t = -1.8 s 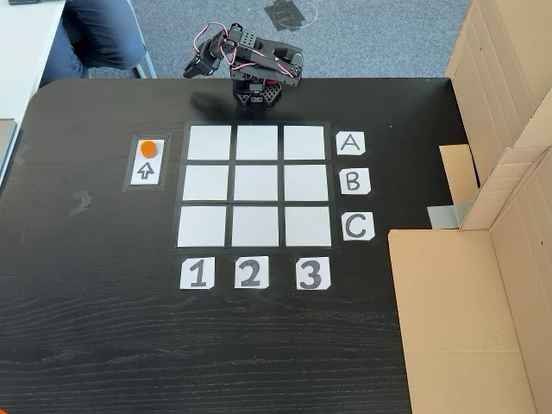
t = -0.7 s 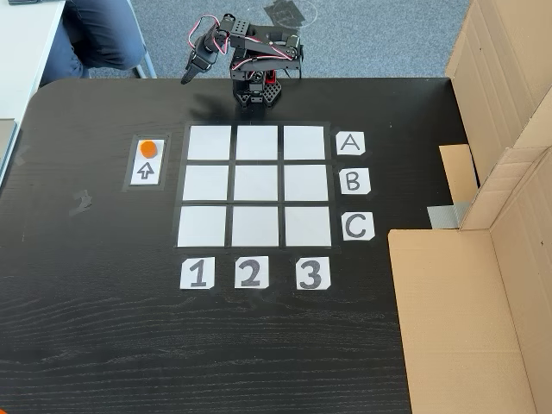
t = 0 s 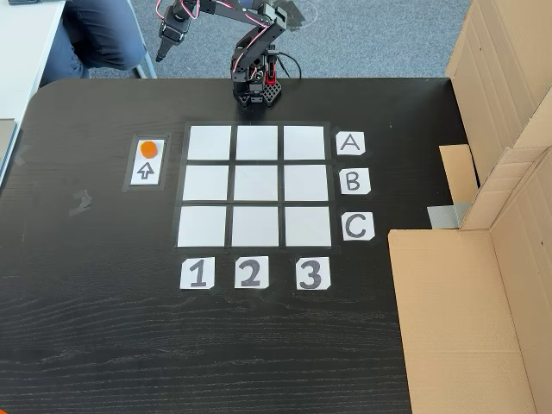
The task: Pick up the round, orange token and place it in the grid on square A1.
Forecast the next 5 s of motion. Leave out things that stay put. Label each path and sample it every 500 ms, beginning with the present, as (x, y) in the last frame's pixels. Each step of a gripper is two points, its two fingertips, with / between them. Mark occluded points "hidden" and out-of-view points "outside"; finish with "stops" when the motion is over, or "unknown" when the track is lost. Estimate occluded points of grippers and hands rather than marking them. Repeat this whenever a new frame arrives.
gripper: (162, 56)/(165, 46) (147, 80)/(149, 69) (153, 116)/(152, 104) (153, 136)/(152, 122) (157, 146)/(155, 130) (156, 151)/(154, 135) (149, 150)/(148, 135) (147, 150)/(147, 134) (147, 151)/(146, 138) (147, 151)/(146, 142) (142, 148)/(142, 139)

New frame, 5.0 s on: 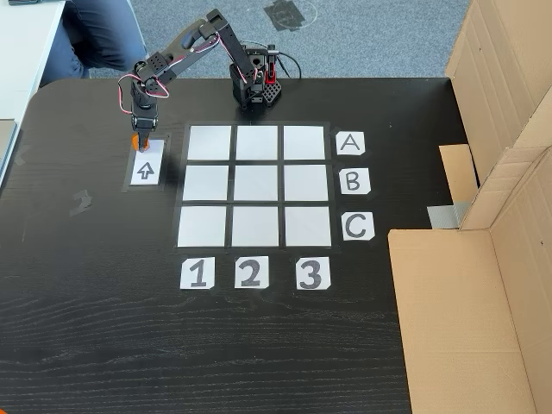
round orange token: (141, 141) (137, 112) (154, 79) (184, 91) (196, 105) (203, 120) (208, 130) (208, 133) stops
gripper: (142, 148)/(142, 139) (138, 118)/(138, 110) (156, 85)/(154, 78) (185, 93)/(182, 86) (208, 114)/(203, 107) (210, 127)/(205, 119) (211, 134)/(206, 126) (211, 139)/(207, 131) stops

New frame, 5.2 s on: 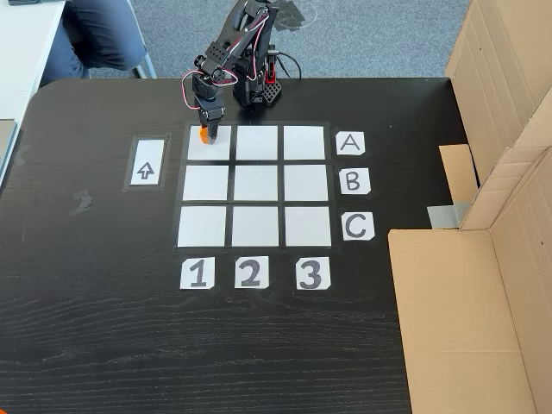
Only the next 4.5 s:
gripper: (210, 138)/(206, 130) (209, 138)/(201, 124) (190, 135)/(183, 119) (161, 117)/(156, 101) (145, 76)/(142, 63) (154, 42)/(157, 29) (167, 60)/(173, 48) (177, 80)/(179, 74) (182, 87)/(183, 85) (182, 86)/(182, 86)

